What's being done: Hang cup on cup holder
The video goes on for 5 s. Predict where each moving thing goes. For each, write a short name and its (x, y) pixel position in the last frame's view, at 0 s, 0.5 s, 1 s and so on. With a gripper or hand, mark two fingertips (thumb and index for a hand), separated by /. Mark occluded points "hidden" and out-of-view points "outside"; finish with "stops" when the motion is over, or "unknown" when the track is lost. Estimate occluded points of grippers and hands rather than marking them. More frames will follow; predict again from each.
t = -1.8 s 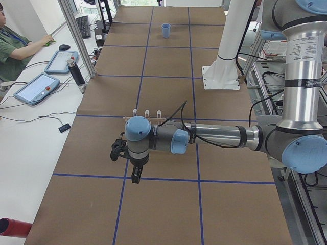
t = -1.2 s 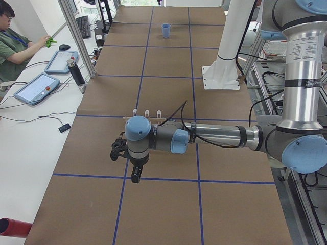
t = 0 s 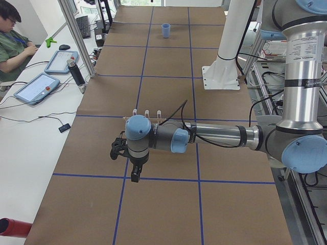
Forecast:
light blue cup: (166, 31) (166, 31) (166, 31) (166, 31) (166, 31) (166, 31) (165, 31) (162, 30) (156, 28) stops
robot's left gripper: (137, 179)/(142, 161) (137, 176)/(142, 158) (137, 175)/(142, 157) (138, 175)/(143, 157) (138, 176)/(144, 158) (138, 176)/(144, 158) (139, 176)/(144, 158) (138, 176)/(144, 158) (138, 161)/(144, 144) (134, 137)/(139, 120) (137, 110)/(139, 94)
robot's right gripper: (149, 5)/(149, 1) (150, 21)/(149, 17) (157, 22)/(155, 19) (163, 24)/(160, 21) (164, 27)/(161, 24) (165, 28)/(162, 25) (165, 29)/(163, 27) (162, 27)/(162, 26) (157, 25)/(156, 24) (150, 25)/(150, 25) (153, 27)/(153, 27)

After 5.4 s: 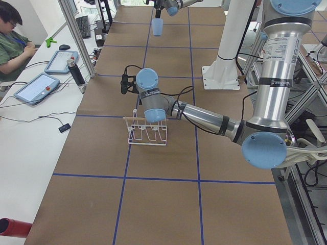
light blue cup: (157, 27) (165, 22) (173, 18) (181, 22) (184, 22) (185, 22) stops
hand on the left: (34, 48)/(37, 50) (34, 48)/(37, 50) (34, 48)/(37, 50) (35, 48)/(37, 50) (34, 48)/(37, 50) (29, 45)/(32, 46) (20, 40)/(22, 38) (12, 35)/(14, 31) (5, 33)/(8, 29) stops
hand on the right: (33, 45)/(35, 48) (33, 45)/(35, 48) (33, 45)/(35, 48) (33, 45)/(35, 48) (33, 45)/(35, 48) (33, 46)/(35, 50) (34, 48)/(33, 53) (35, 50)/(32, 56) stops
robot's left gripper: (143, 95)/(145, 79) (155, 69)/(156, 53) (166, 48)/(167, 34) (180, 40)/(180, 27) (187, 41)/(187, 28) (188, 38)/(189, 26) (188, 35)/(188, 23) stops
robot's right gripper: (158, 25)/(158, 25) (163, 20)/(163, 20) (172, 22)/(172, 23) (180, 27)/(180, 27) (182, 26)/(182, 27) (184, 28)/(183, 28) stops

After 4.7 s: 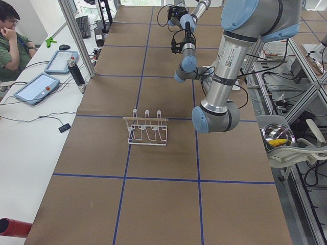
light blue cup: (187, 23) (187, 23) (187, 23) (183, 25) (178, 27) (172, 30) hidden hidden hidden (113, 83) (123, 89)
hand on the left: (3, 32)/(5, 28) (3, 33)/(6, 29) (3, 33)/(6, 29) (3, 34)/(6, 30) (3, 34)/(6, 31) (3, 35)/(6, 32) (3, 35)/(6, 32) (5, 35)/(7, 32) (7, 35)/(9, 32) (9, 34)/(11, 32) (12, 32)/(15, 28)
robot's left gripper: (188, 34)/(188, 23) (188, 34)/(188, 23) (189, 33)/(188, 24) (189, 33)/(189, 24) (182, 35)/(182, 26) (169, 41)/(169, 31) (150, 51)/(151, 39) (134, 63)/(137, 51) (125, 76)/(129, 65) (110, 87)/(115, 78) (121, 94)/(125, 85)
robot's right gripper: (185, 28)/(185, 29) (185, 28)/(185, 29) (185, 26)/(184, 30) (186, 19)/(183, 32) (171, 12)/(168, 23) (151, 8)/(149, 14) (143, 4)/(141, 4) (143, 3)/outside (150, 4)/outside (152, 3)/outside (153, 3)/outside

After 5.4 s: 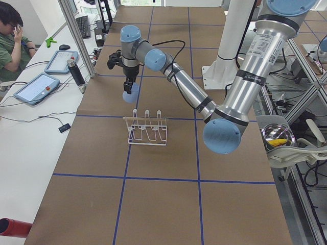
light blue cup: (131, 93) (132, 97) (134, 100) (135, 103) (135, 105) (134, 107) (135, 107) (136, 110) (136, 113) (136, 116) hidden
hand on the left: (15, 31)/(18, 25) (28, 35)/(32, 32) (42, 39)/(46, 39) (53, 42)/(57, 44) stops
robot's left gripper: (130, 94)/(134, 85) (134, 97)/(138, 89) (133, 101)/(138, 94) (134, 103)/(138, 96) (133, 106)/(137, 98) (133, 106)/(137, 99) (133, 107)/(138, 100) (134, 110)/(138, 103) (135, 112)/(139, 105) (130, 109)/(137, 100) (125, 111)/(132, 100)

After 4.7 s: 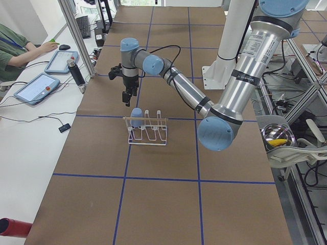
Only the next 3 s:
robot's left gripper: (128, 106)/(135, 97) (125, 122)/(131, 109) (133, 154)/(137, 138) (144, 186)/(145, 167) (144, 179)/(146, 160) stops

